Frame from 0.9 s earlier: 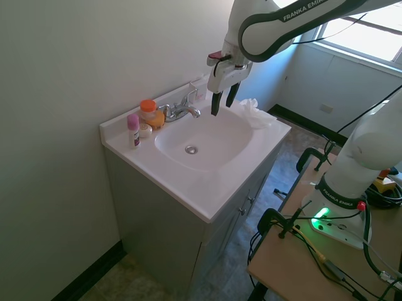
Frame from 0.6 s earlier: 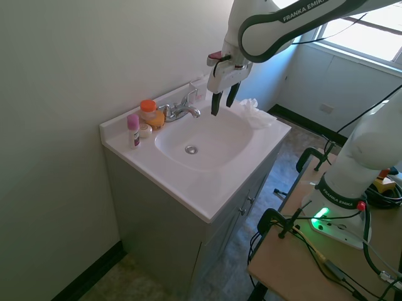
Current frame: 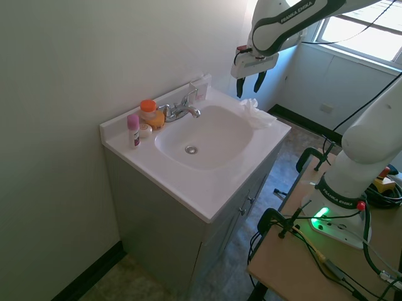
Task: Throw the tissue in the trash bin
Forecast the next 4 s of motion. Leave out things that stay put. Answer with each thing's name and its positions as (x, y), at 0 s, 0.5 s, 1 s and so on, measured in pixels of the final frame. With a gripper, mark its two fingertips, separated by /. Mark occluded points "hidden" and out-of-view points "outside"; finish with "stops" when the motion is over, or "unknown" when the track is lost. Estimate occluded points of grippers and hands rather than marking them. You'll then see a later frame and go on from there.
white crumpled tissue: (256, 115) (256, 115) (256, 115) (256, 114) (255, 111) (253, 103) (254, 95) (253, 93) (250, 102)
gripper: (258, 92)/(243, 97) (264, 106)/(250, 112) (260, 110)/(246, 115) (255, 111)/(247, 113) (253, 109)/(250, 110) (249, 92)/(249, 92) (259, 79)/(259, 79) (251, 90)/(251, 90) (254, 89)/(250, 89)

